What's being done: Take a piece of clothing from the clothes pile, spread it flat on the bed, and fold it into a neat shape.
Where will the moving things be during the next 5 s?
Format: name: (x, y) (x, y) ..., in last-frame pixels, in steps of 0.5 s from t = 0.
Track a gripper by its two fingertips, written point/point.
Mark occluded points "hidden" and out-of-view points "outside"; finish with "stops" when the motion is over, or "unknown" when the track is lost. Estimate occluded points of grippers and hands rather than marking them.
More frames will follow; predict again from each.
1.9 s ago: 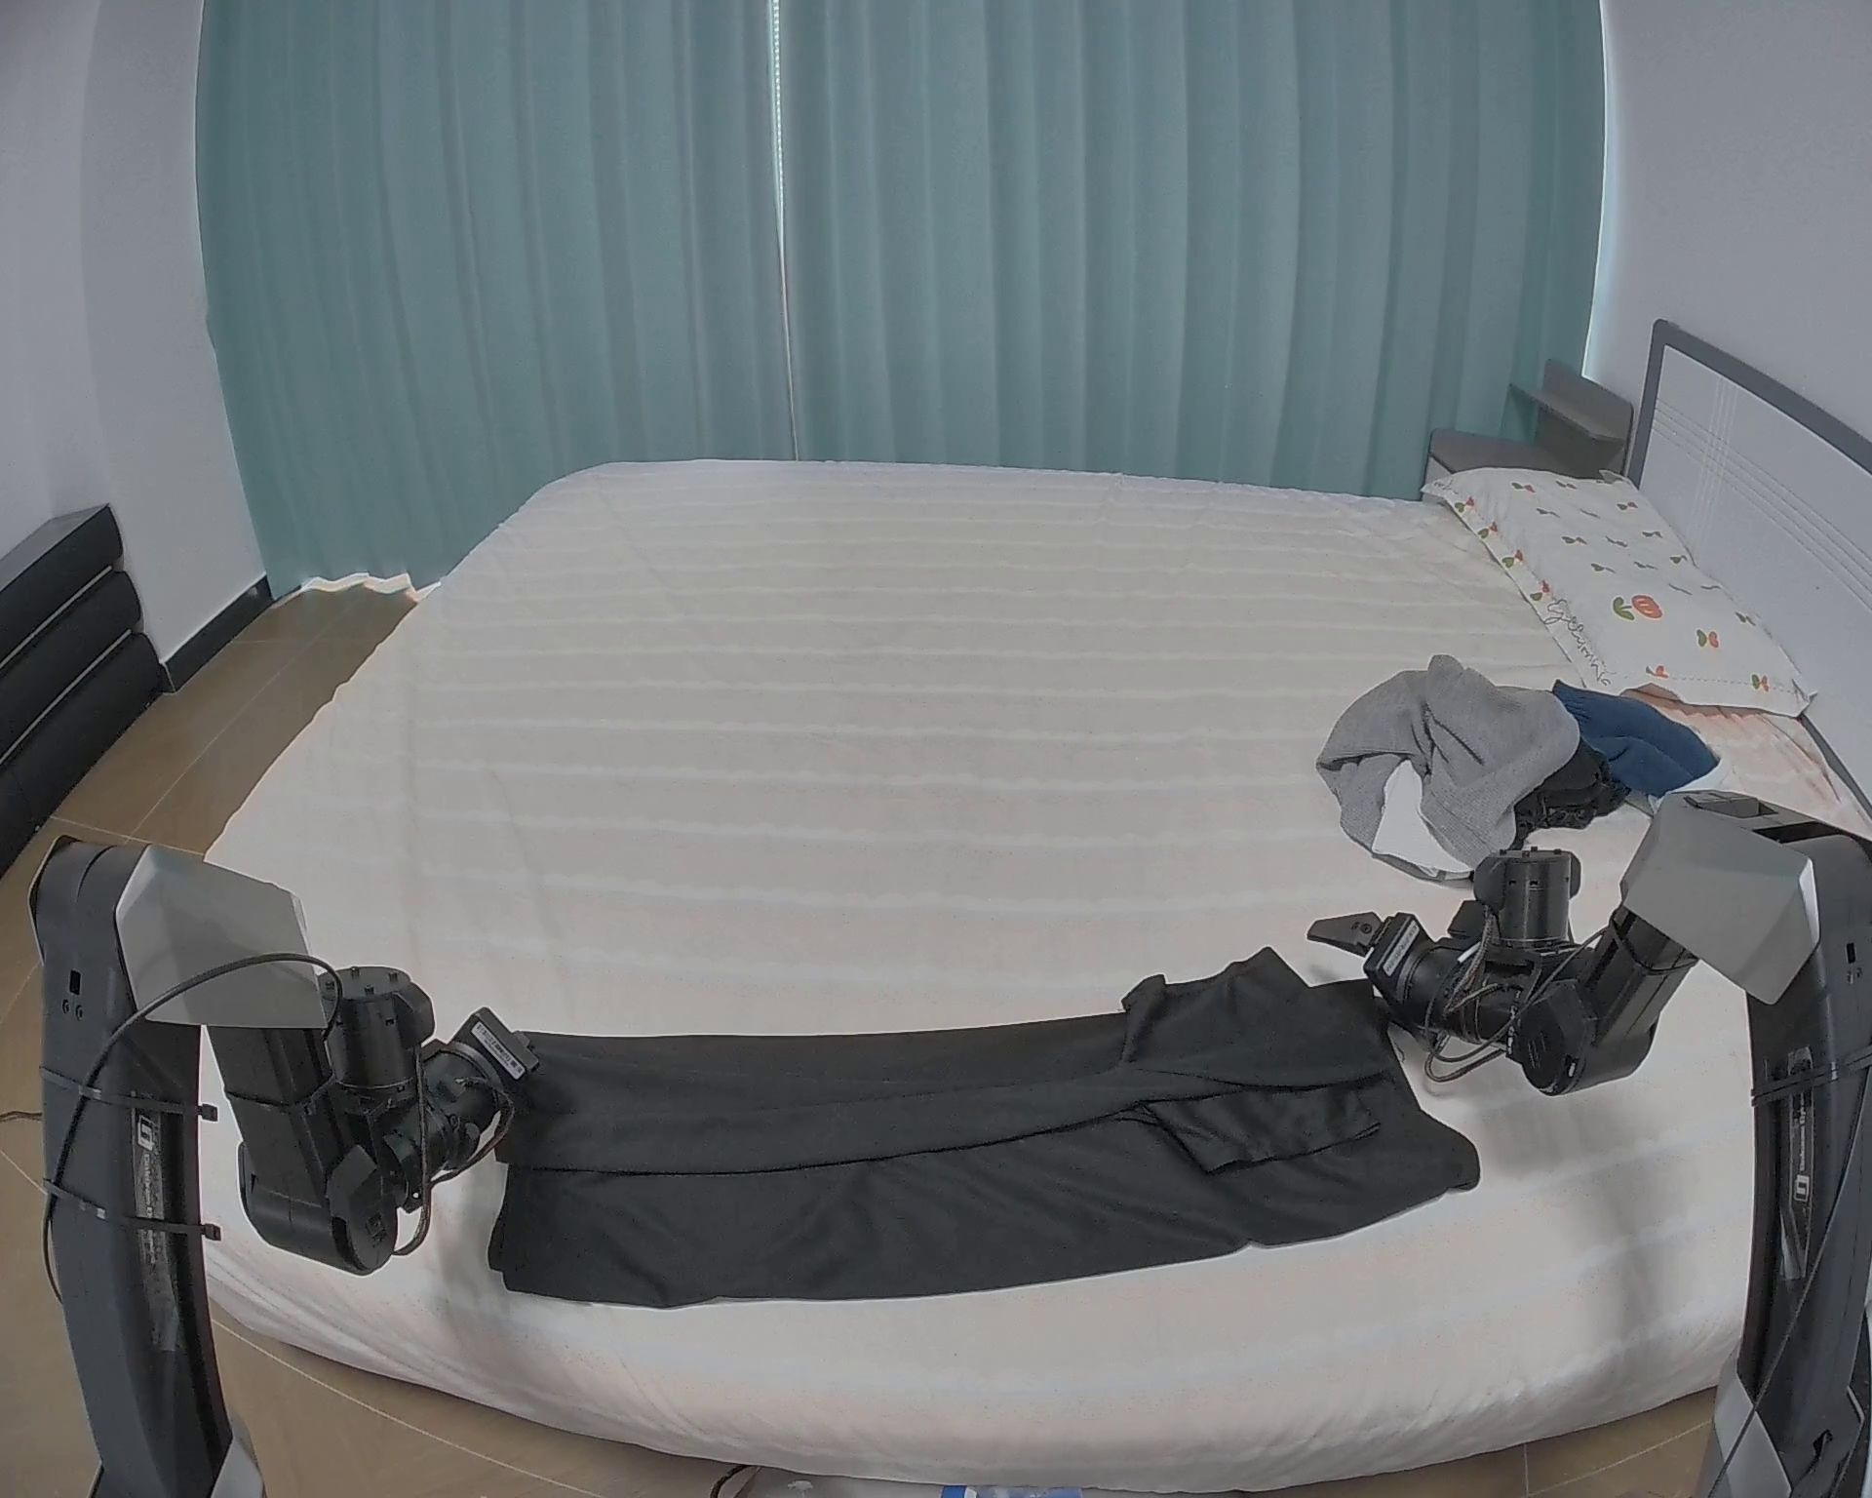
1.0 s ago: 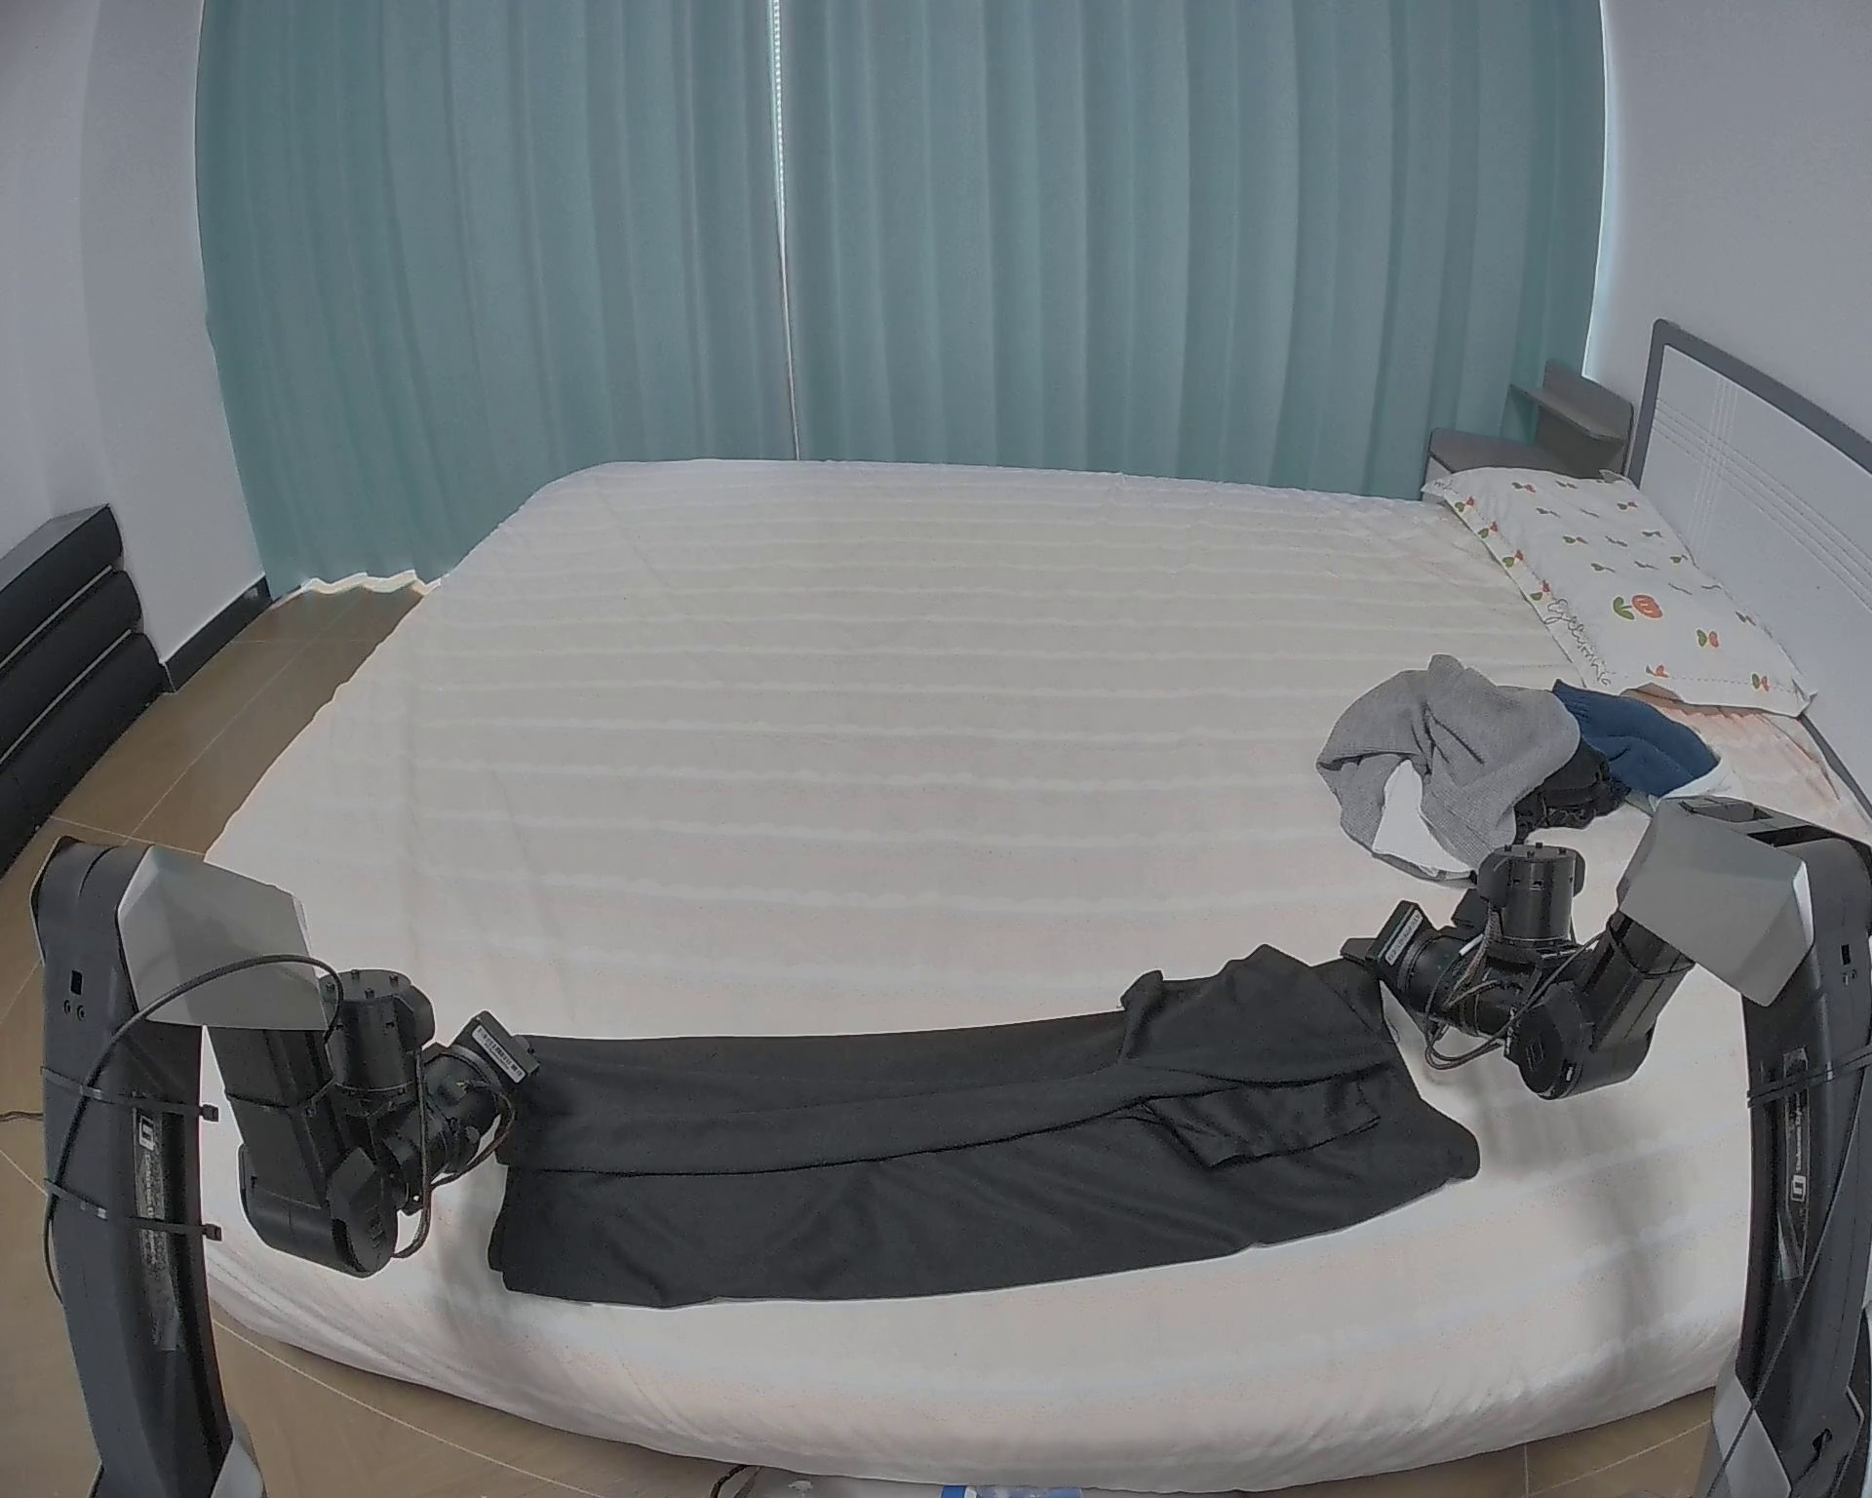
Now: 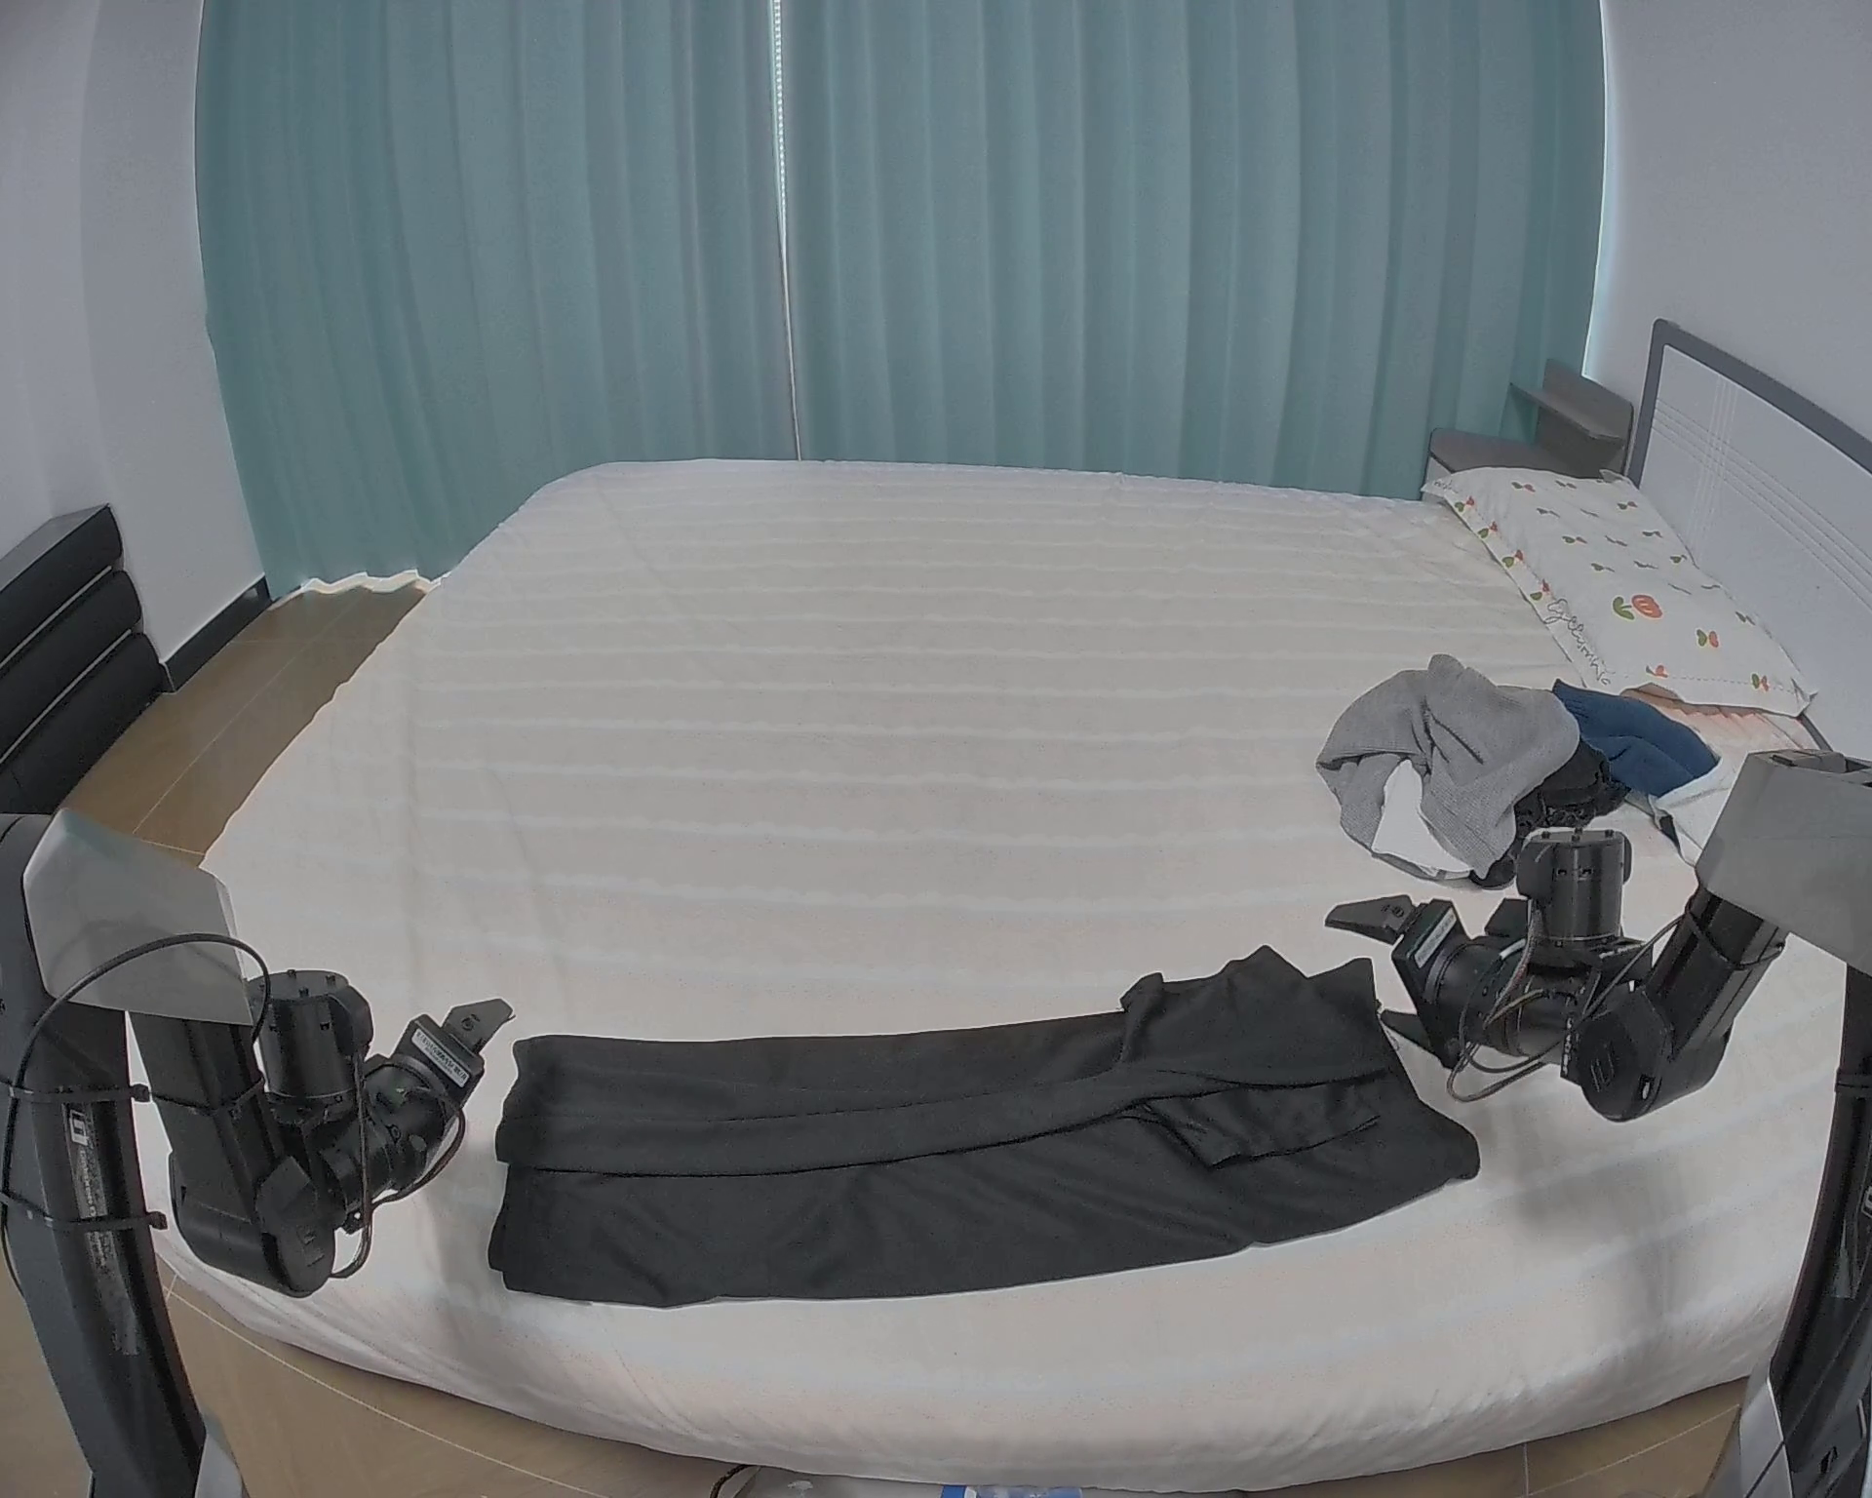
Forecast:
robot's left gripper: (447, 1103)/(504, 1012) (462, 1159)/(508, 1055) (471, 1179)/(519, 1078) stops
robot's right gripper: (1335, 907)/(1386, 1002) (1255, 1013)/(1315, 1110) (1240, 1034)/(1309, 1123) (1246, 1047)/(1296, 1107) (1277, 1073)/(1282, 1078) (1298, 1101)/(1303, 1105) (1299, 1130)/(1307, 1136) (1304, 1060)/(1393, 1132) (1260, 989)/(1326, 1084) (1265, 1030)/(1334, 1109) (1338, 953)/(1379, 1053)

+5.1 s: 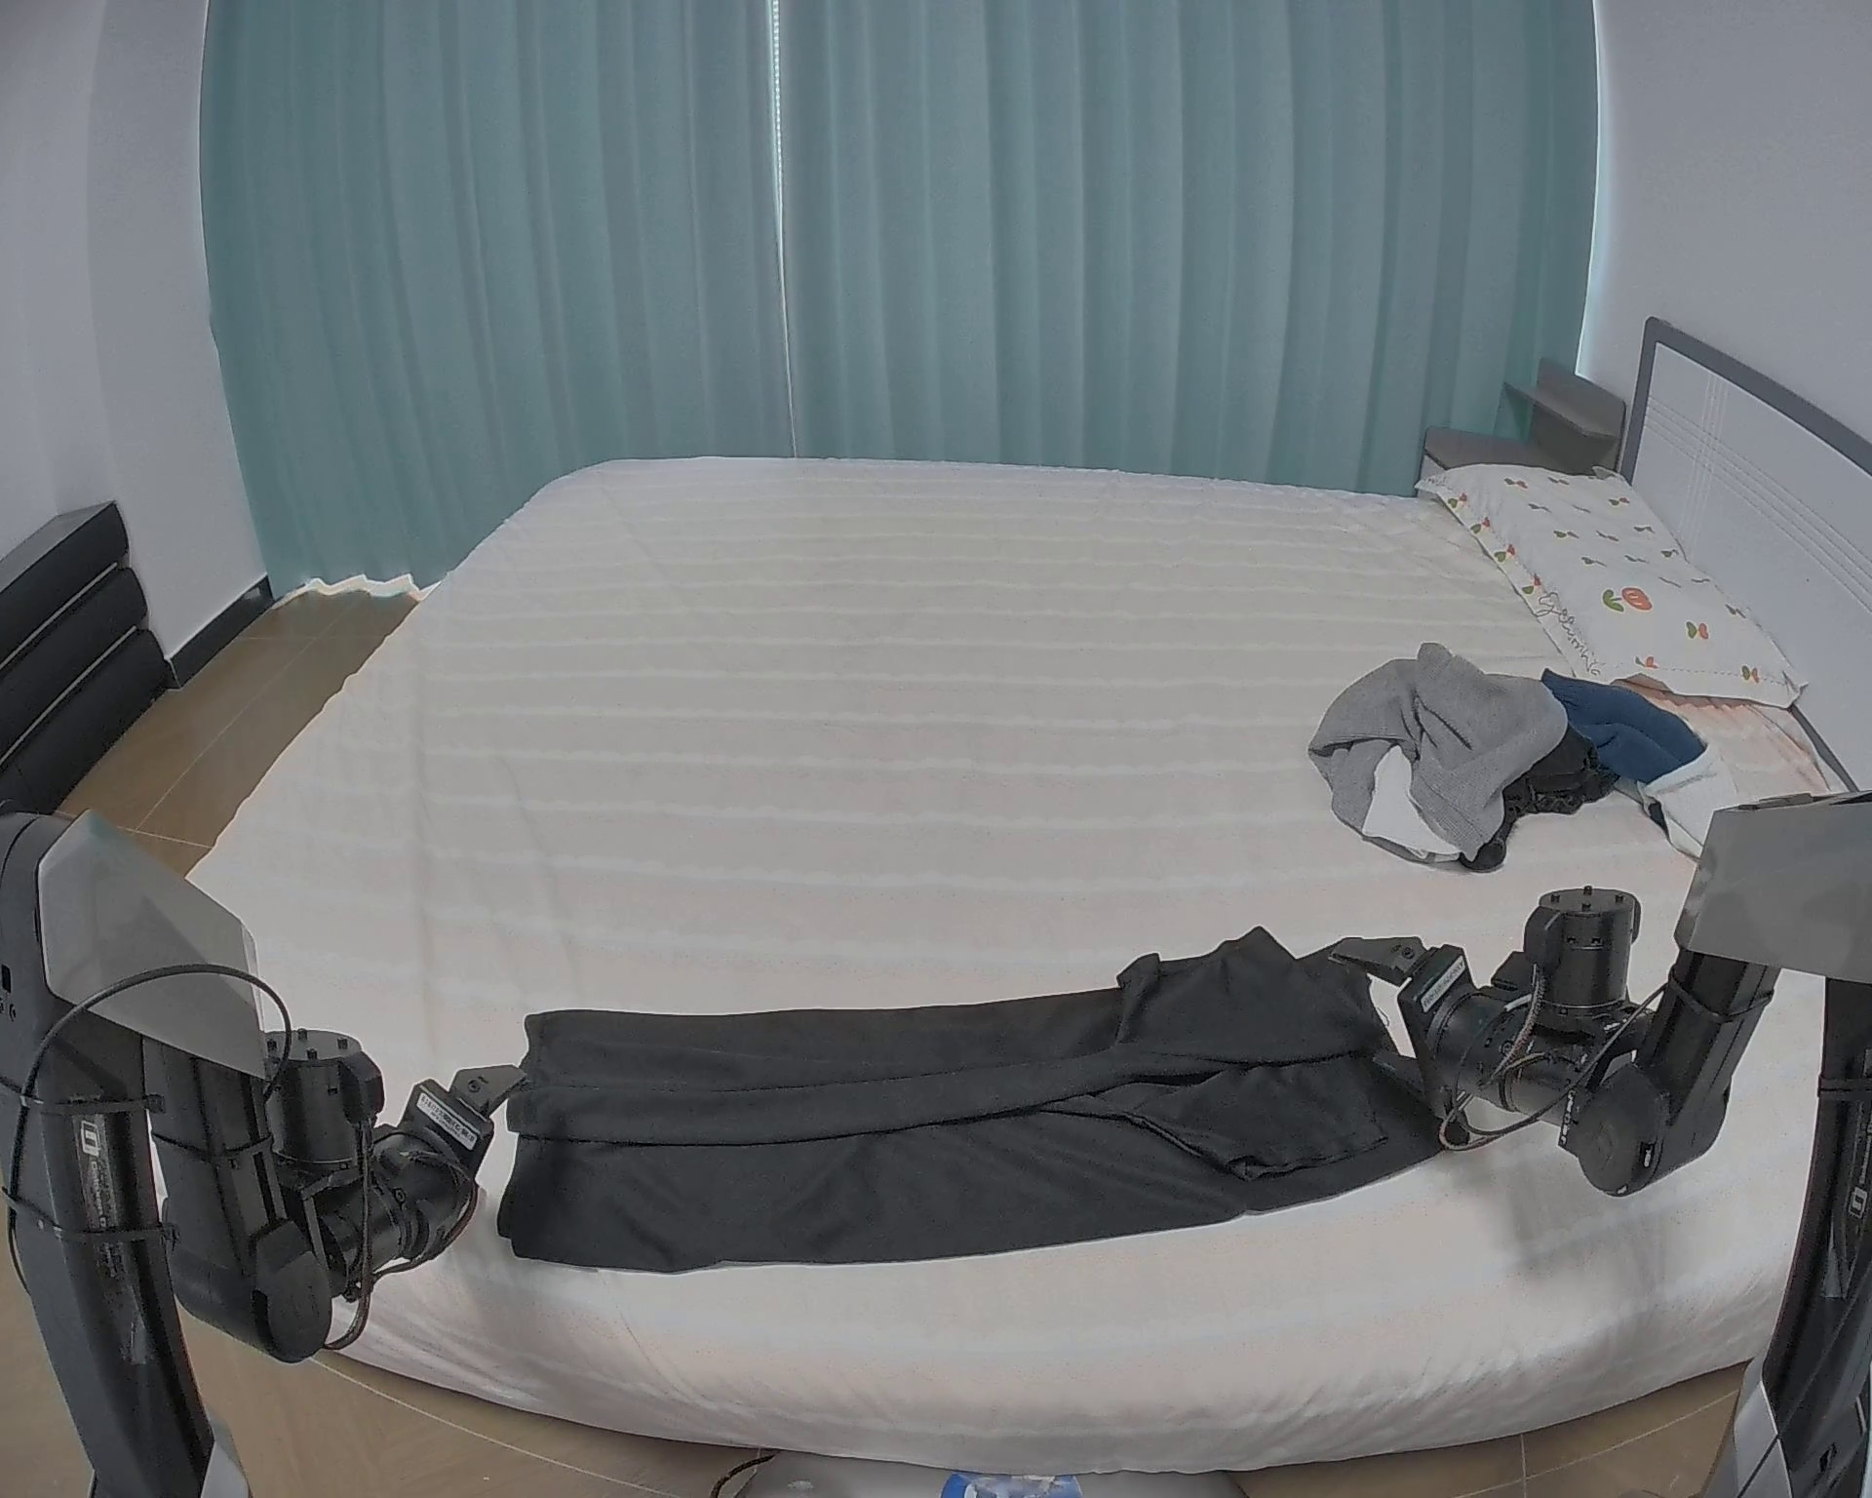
black shirt: (980, 1112) (980, 1112) (980, 1112) (980, 1112) (980, 1112) (980, 1112) (980, 1112) (983, 1077) (951, 1077) (897, 1073) (843, 1070)
robot's left gripper: (469, 1182)/(516, 1079) (449, 1128)/(494, 1023) (492, 1099)/(574, 1032) (505, 1125)/(593, 1070) (547, 1122)/(576, 1105) (540, 1086)/(545, 1082) (538, 1099)/(543, 1095) (544, 1069)/(549, 1064) (573, 1027)/(578, 1023) (632, 1004)/(638, 999) (831, 953)/(839, 948)
robot's right gripper: (1345, 941)/(1382, 1043) (1348, 938)/(1381, 1035) (1336, 980)/(1373, 1071) (1329, 995)/(1368, 1084) (1328, 997)/(1367, 1085) (1326, 998)/(1366, 1086) (1378, 950)/(1406, 1046) (1429, 920)/(1447, 1017) (1420, 935)/(1440, 1031) stops

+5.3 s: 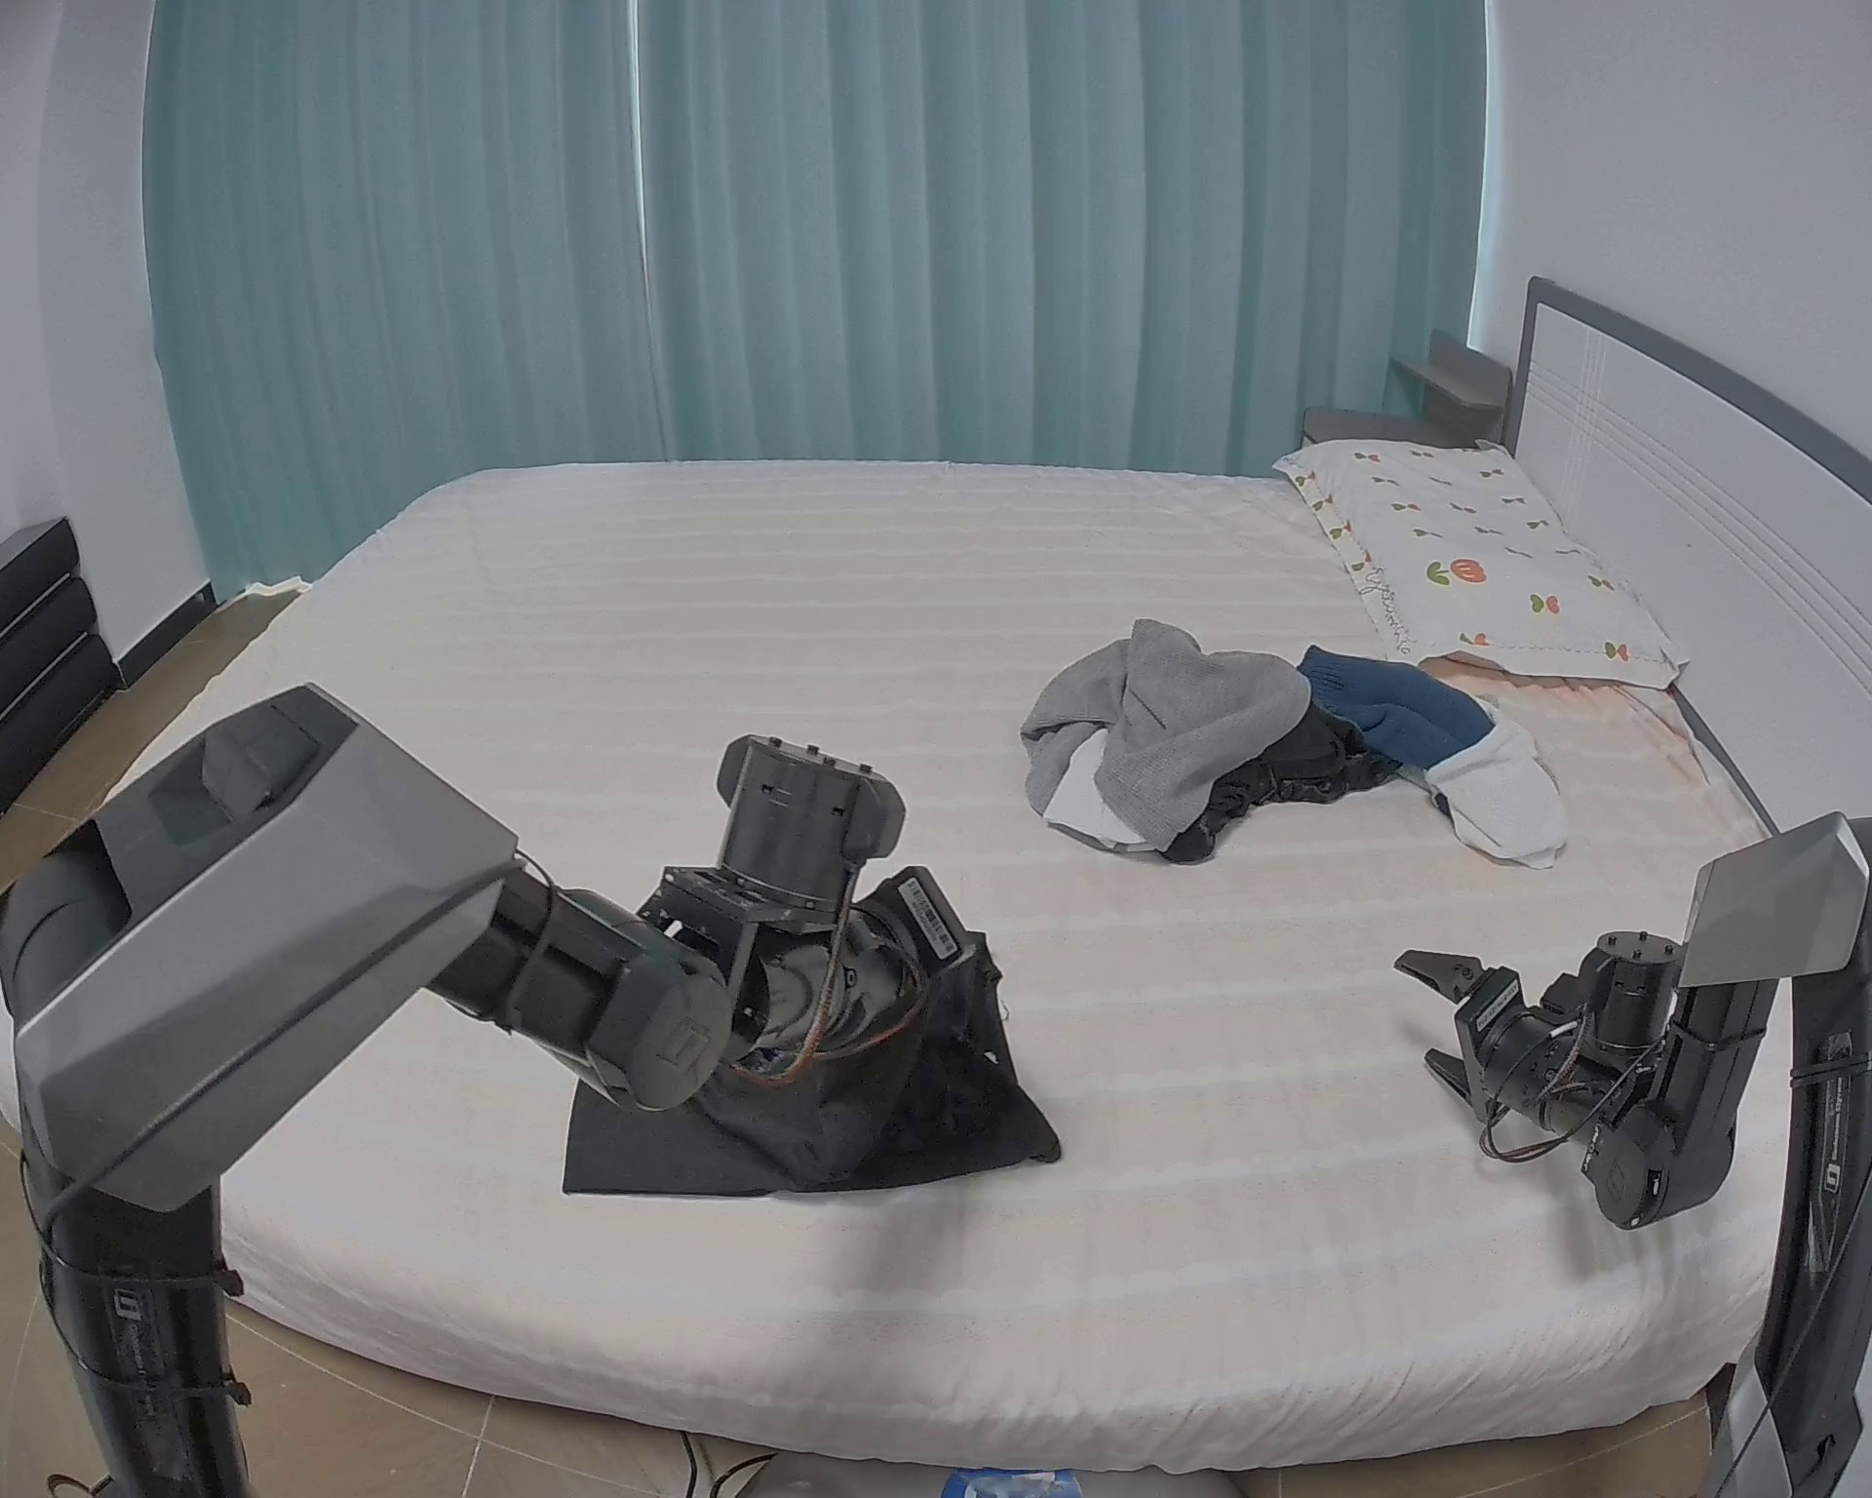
black shirt: (810, 1068) (810, 1078) (810, 1083) (820, 1071) (836, 1053) (896, 1042) (1021, 1045) (1053, 1068) (1059, 1113) stops
robot's left gripper: (923, 953)/(931, 948) (909, 987)/(986, 929) (802, 1017)/(909, 922) (624, 1055)/(684, 932) (543, 1051)/(568, 919) (538, 1070)/(563, 939) stops
robot's right gripper: (1408, 950)/(1434, 1042) (1405, 954)/(1432, 1046) (1403, 958)/(1431, 1049) (1402, 960)/(1430, 1050) (1397, 964)/(1428, 1053) (1395, 969)/(1427, 1056) (1395, 969)/(1427, 1057) (1393, 970)/(1428, 1055) (1263, 1015)/(1348, 1079) (1158, 1021)/(1286, 1040) (1136, 1051)/(1269, 1043)

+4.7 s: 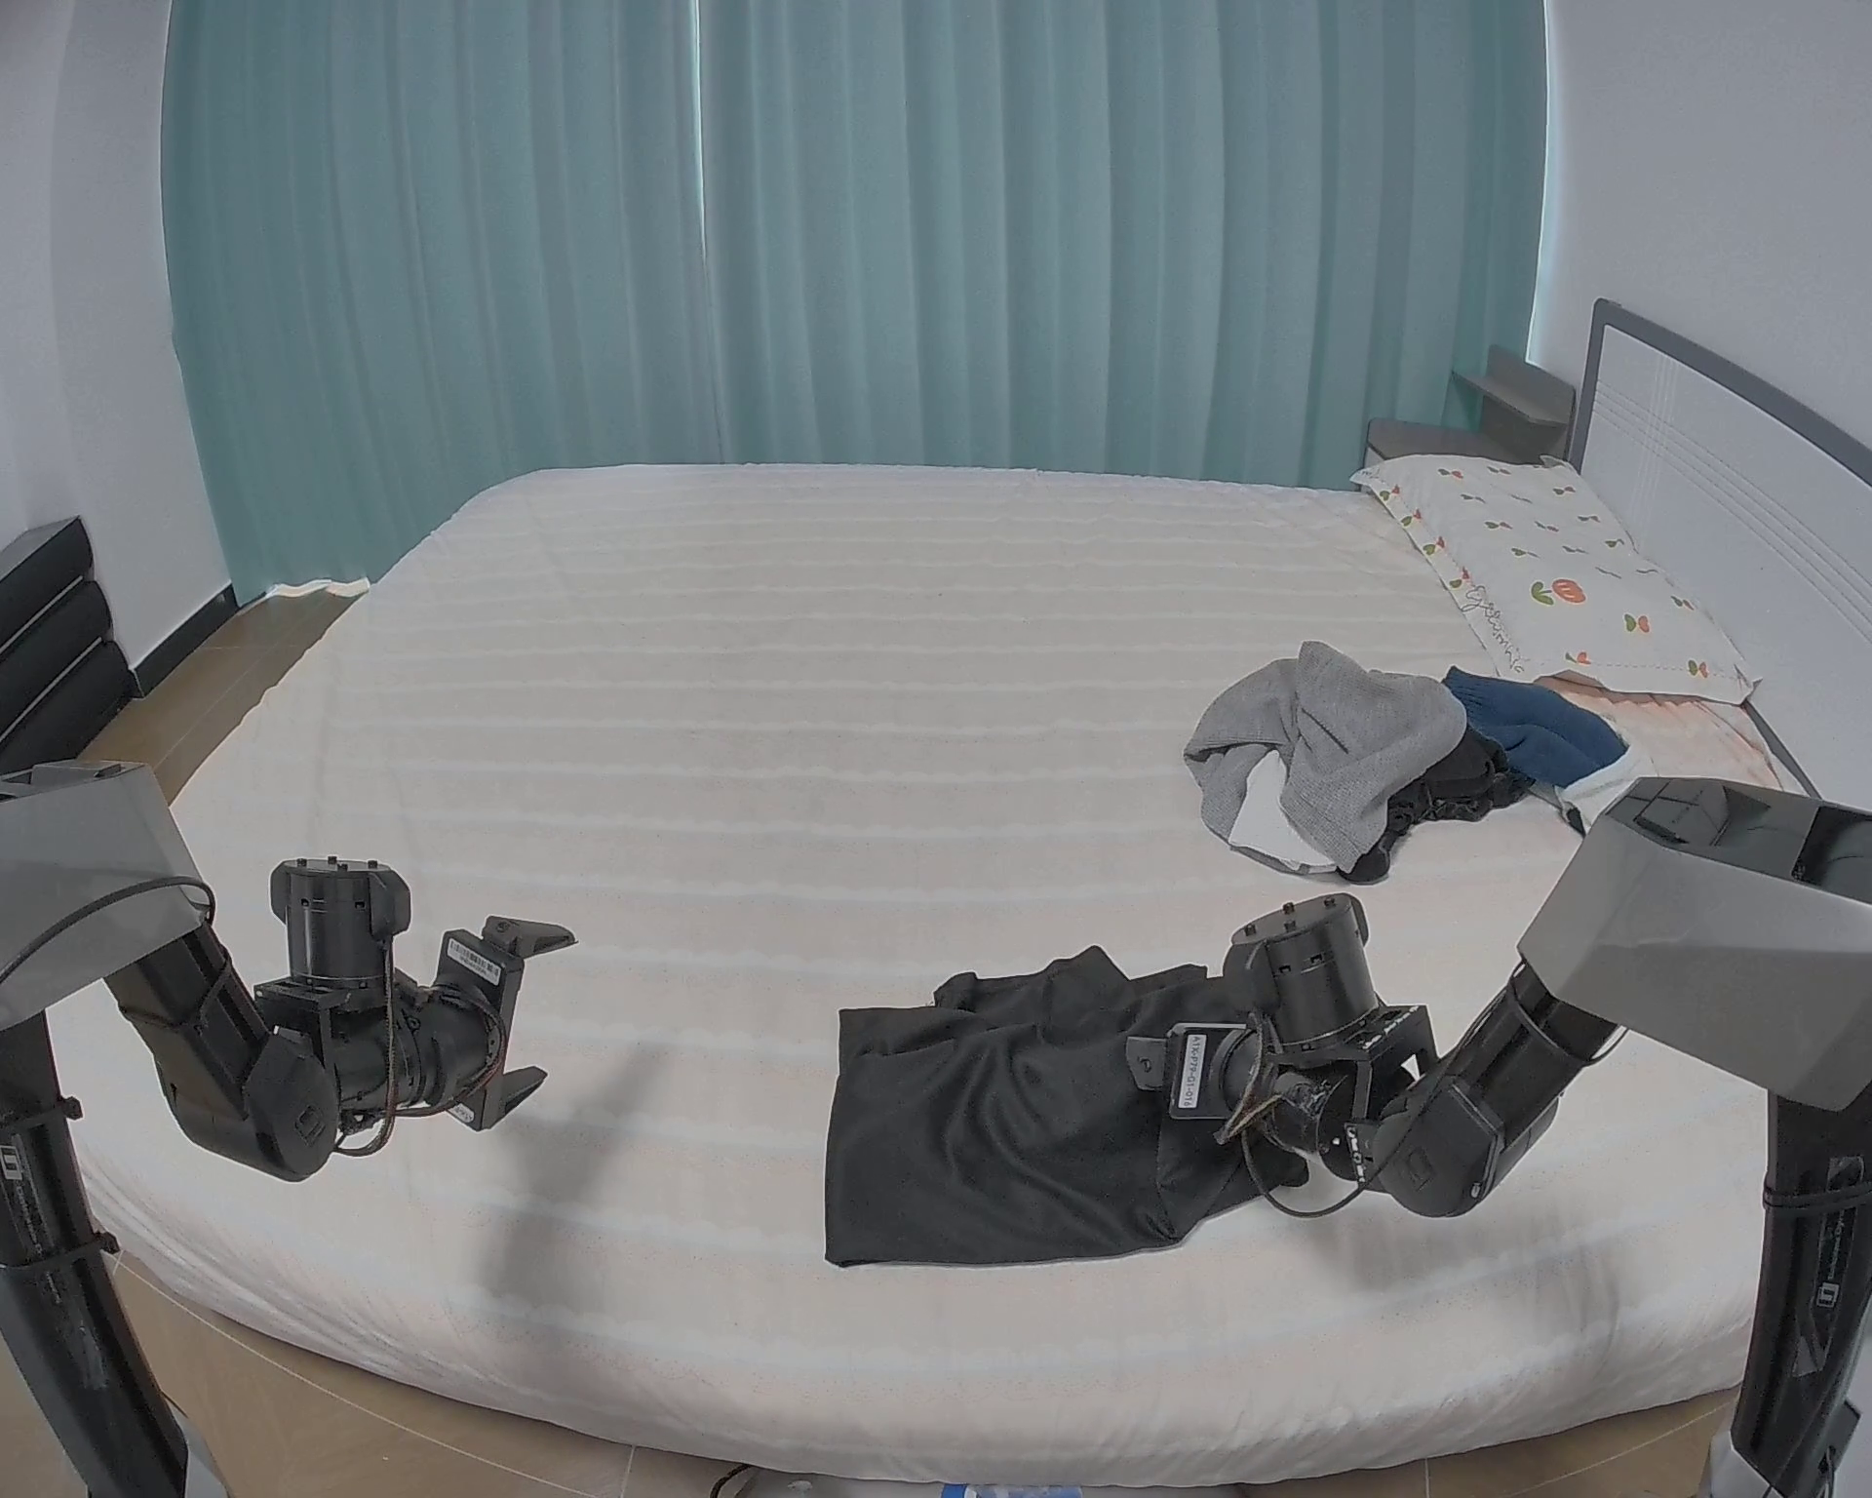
black shirt: (1059, 1118) (1059, 1118) (1064, 1118) (1071, 1118) (1071, 1118) (1071, 1118) (1072, 1117) (1077, 1115) (1083, 1113) (1085, 1105) (1078, 1081)
robot's right gripper: (1140, 1029)/(1275, 1034) (1183, 1063)/(1234, 1059) (1275, 1095)/(1282, 1095) (1326, 1147)/(1356, 1146) (1325, 1025)/(1431, 1057) (1228, 933)/(1314, 991) (1207, 945)/(1266, 996) (1273, 911)/(1276, 915) (1273, 909)/(1289, 931) (1263, 963)/(1329, 1027) (1283, 1046)/(1356, 1090)

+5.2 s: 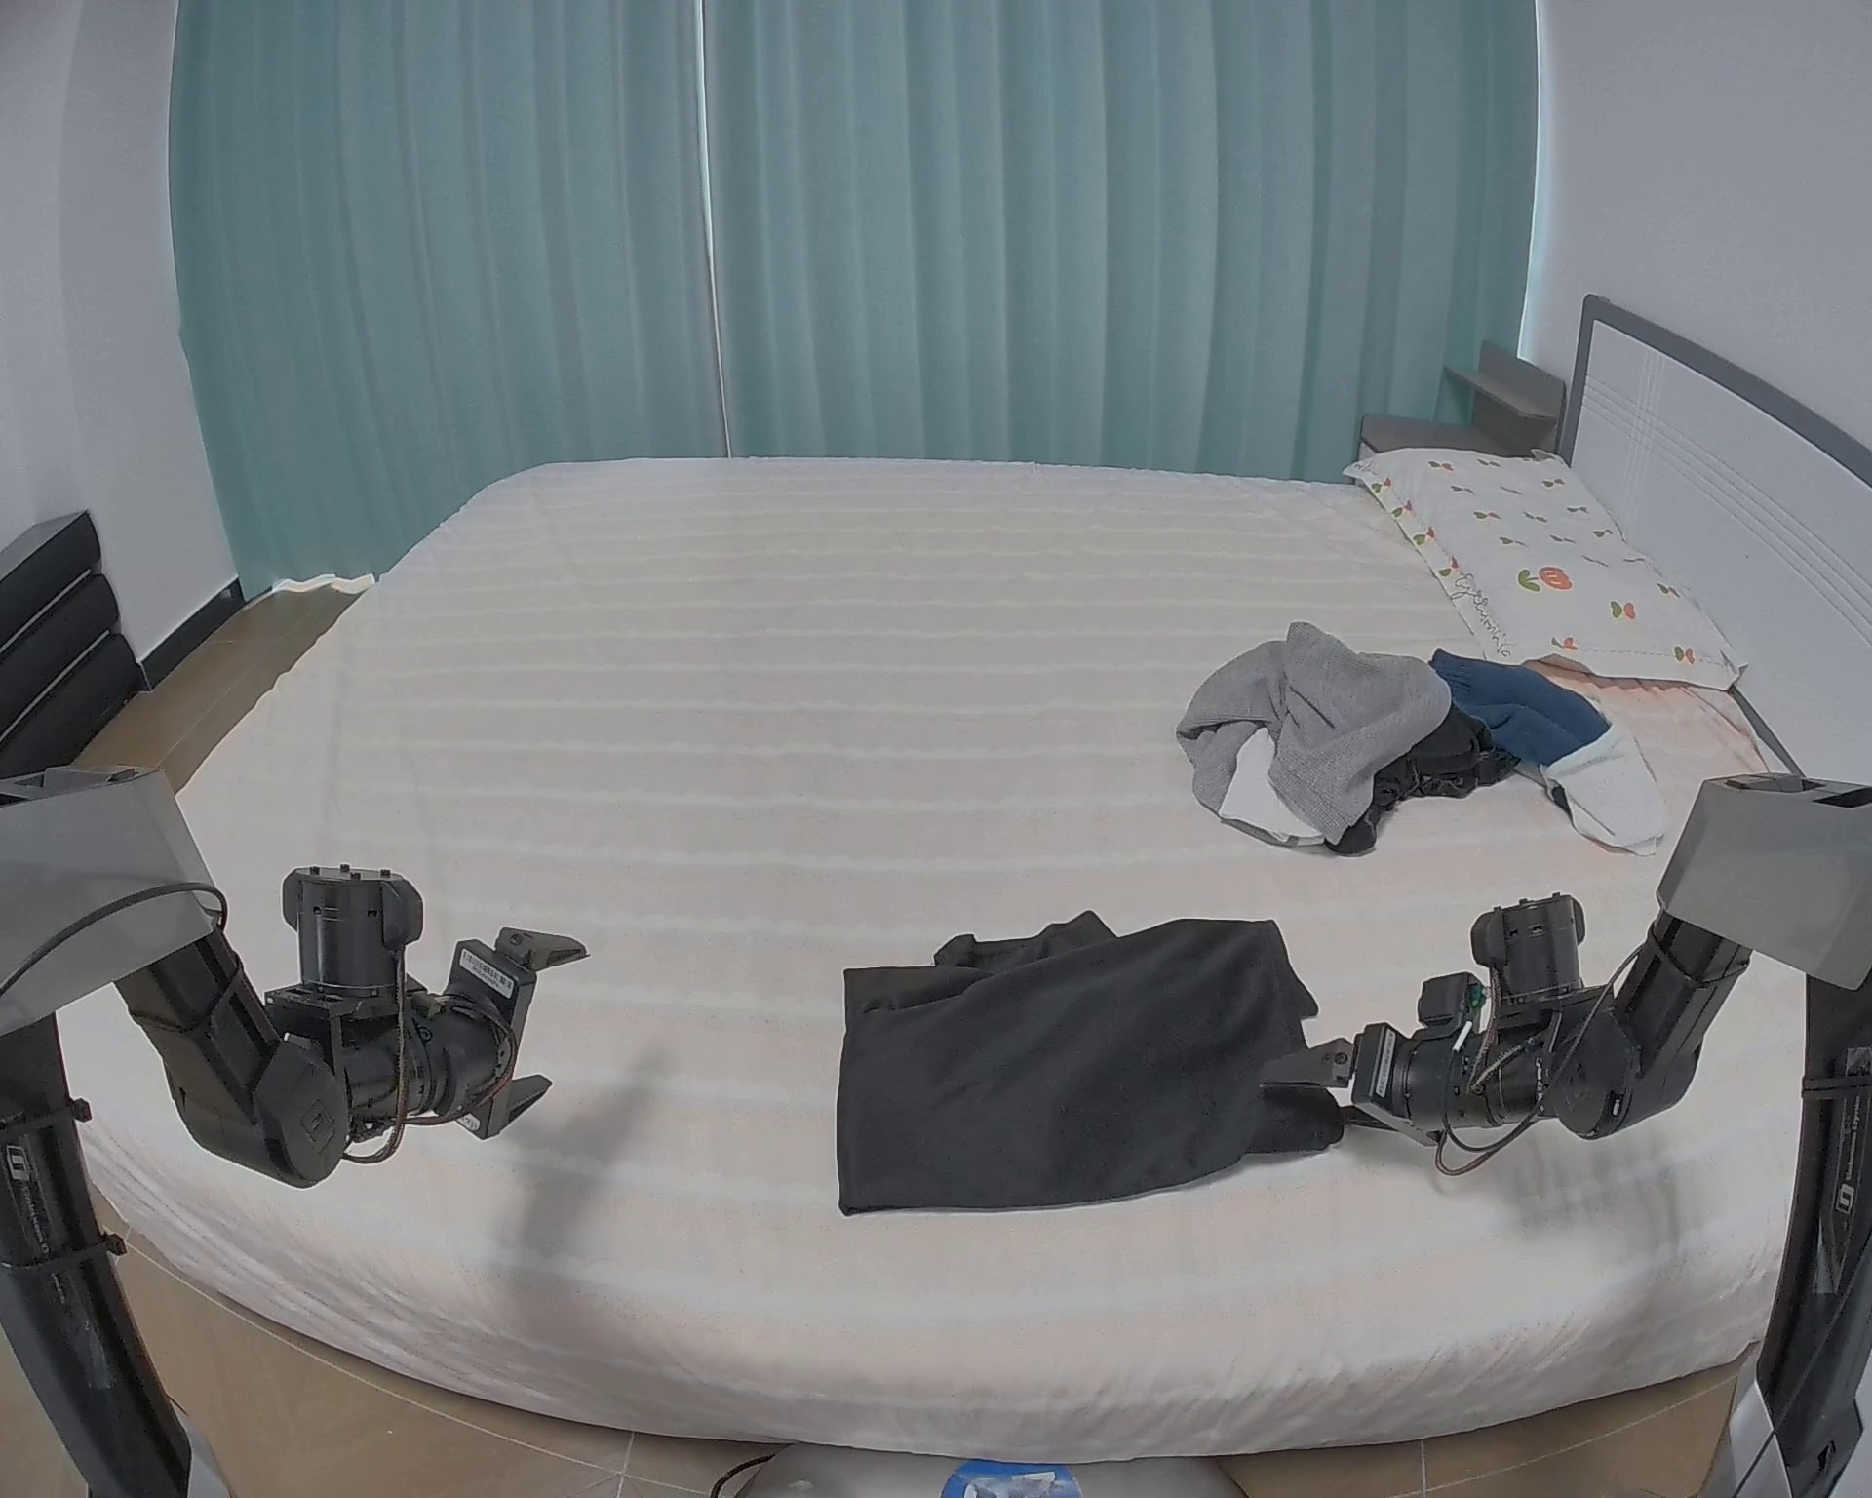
black shirt: (1073, 1068) (1082, 1065) (1082, 1065) (1082, 1065) (1091, 1106) (1094, 1115) (1094, 1115) (1094, 1115) (1093, 1104) (1092, 1091) (1059, 1074)
robot's right gripper: (1270, 1061)/(1342, 1102) (1328, 1112)/(1333, 1114) (1334, 1112)/(1341, 1114) (1290, 967)/(1358, 1031) (1237, 901)/(1299, 972) (1243, 913)/(1291, 966) (1291, 937)/(1295, 941) (1305, 936)/(1308, 940) (1311, 934)/(1315, 940) (1306, 882)/(1352, 965) (1309, 883)/(1355, 967)

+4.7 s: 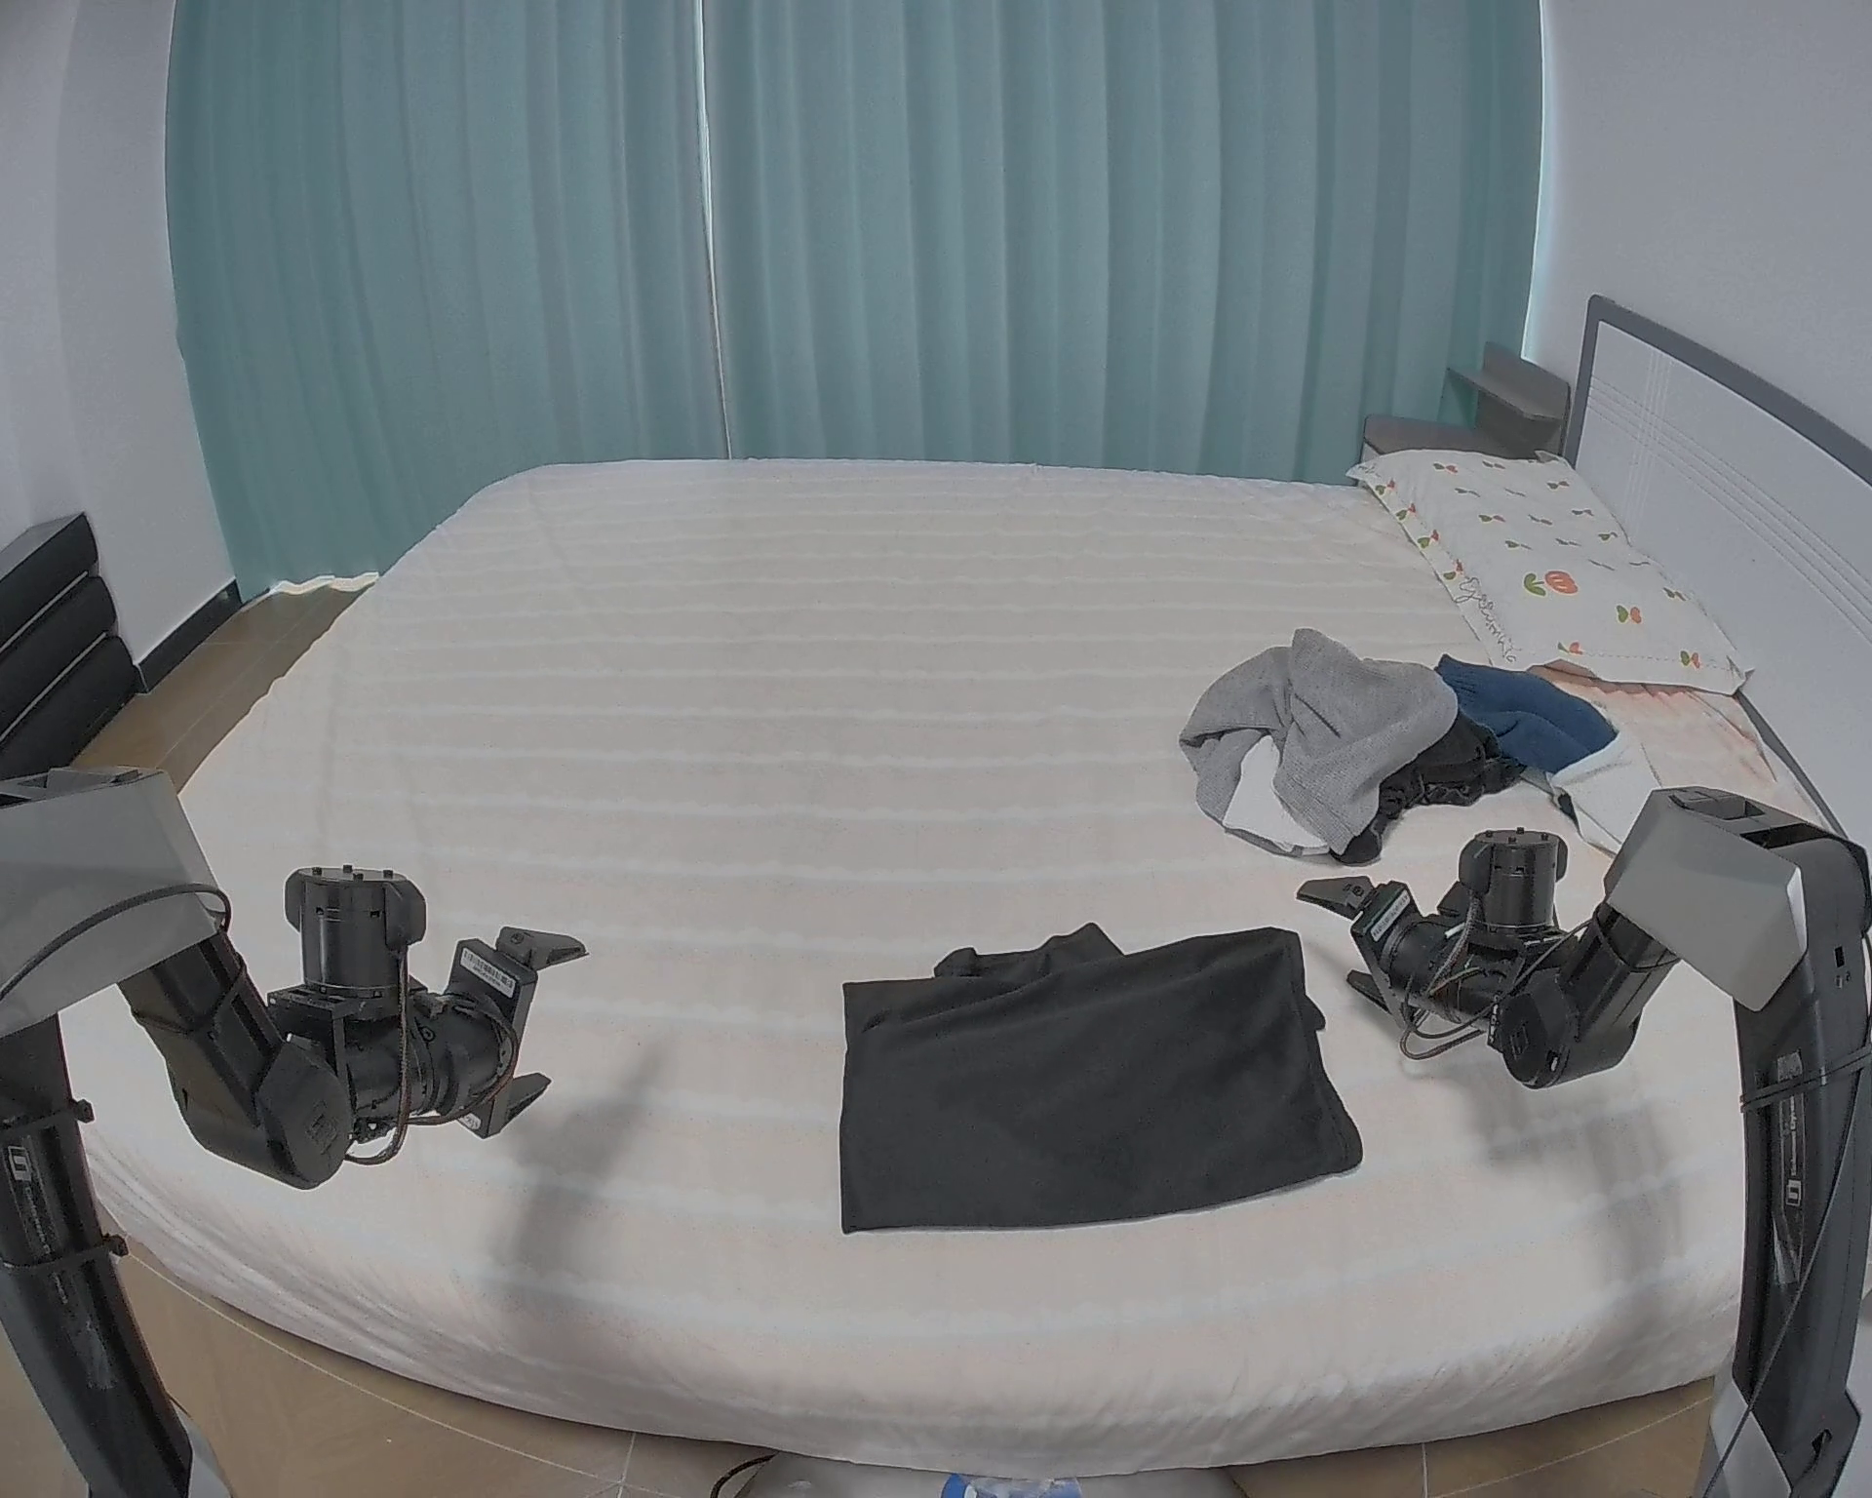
black shirt: (1091, 1085) (1038, 1067) (984, 1048) (937, 1035) (912, 1045) stops
robot's left gripper: (545, 1079)/(579, 953) (548, 1079)/(582, 954) (549, 1079)/(584, 955) (555, 1085)/(598, 966) (603, 1013)/(668, 916) (651, 975)/(731, 902) (655, 985)/(735, 916) (670, 938)/(674, 934) (655, 950)/(659, 946) stops
robot's right gripper: (1310, 880)/(1355, 965) (1308, 883)/(1354, 968) (1308, 883)/(1353, 967) (1306, 887)/(1352, 971) (1306, 884)/(1352, 967) (1304, 890)/(1351, 972) (1299, 893)/(1348, 975) (1258, 894)/(1312, 975) (1187, 875)/(1260, 942) (1081, 860)/(1161, 922) (1074, 865)/(1138, 914)

